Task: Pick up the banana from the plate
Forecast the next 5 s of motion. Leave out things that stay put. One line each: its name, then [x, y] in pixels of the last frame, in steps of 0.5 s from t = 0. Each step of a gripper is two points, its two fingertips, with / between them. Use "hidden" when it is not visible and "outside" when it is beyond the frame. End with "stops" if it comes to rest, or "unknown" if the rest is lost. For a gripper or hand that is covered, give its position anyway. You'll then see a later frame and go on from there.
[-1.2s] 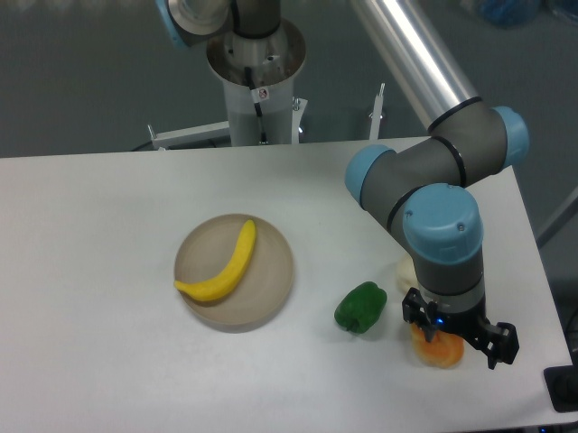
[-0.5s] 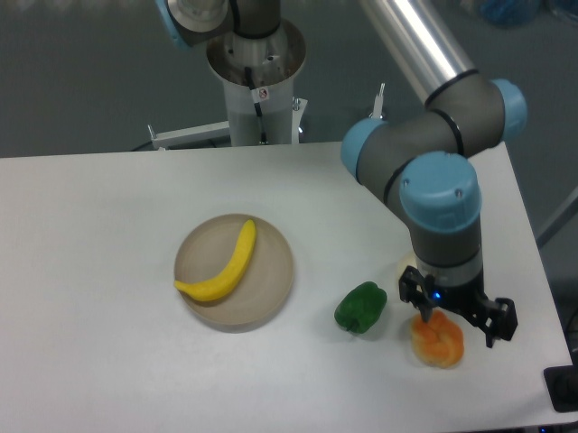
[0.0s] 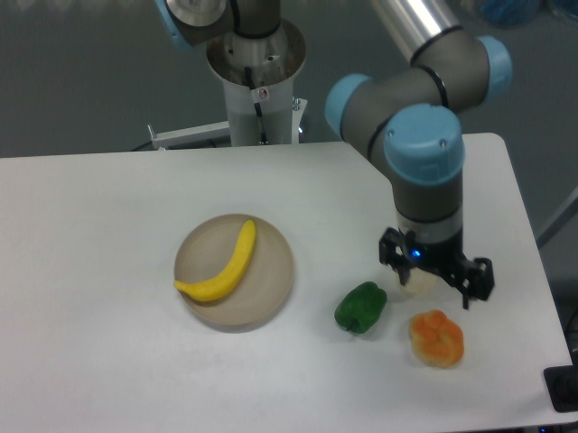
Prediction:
yellow banana: [225, 270] [225, 270] [225, 270] [225, 270] [225, 270] [225, 270] [225, 270] [224, 268] [229, 270] [271, 278] [348, 283]
gripper: [468, 304]/[410, 282] [407, 267]/[356, 245] [342, 248]/[293, 232] [292, 259]/[247, 242] [276, 263]/[233, 246] [261, 263]/[220, 245] [260, 263]/[220, 246] [247, 260]/[231, 254] [247, 261]/[234, 255] [295, 273]/[280, 268] [398, 271]/[380, 265]

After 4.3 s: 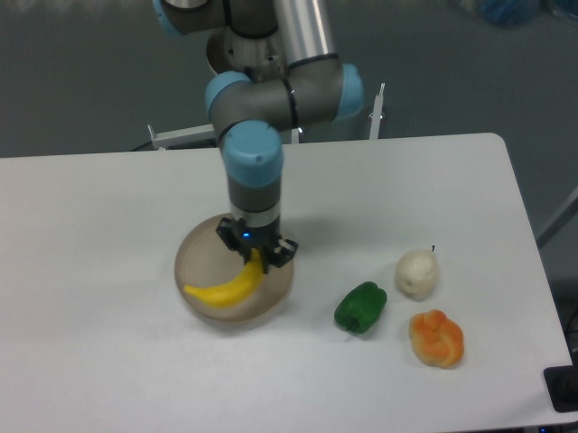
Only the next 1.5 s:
yellow banana: [237, 276] [314, 281] [391, 285] [419, 310]
gripper: [263, 268]/[249, 263] [357, 273]/[340, 268] [425, 277]/[407, 270] [455, 297]/[437, 290]

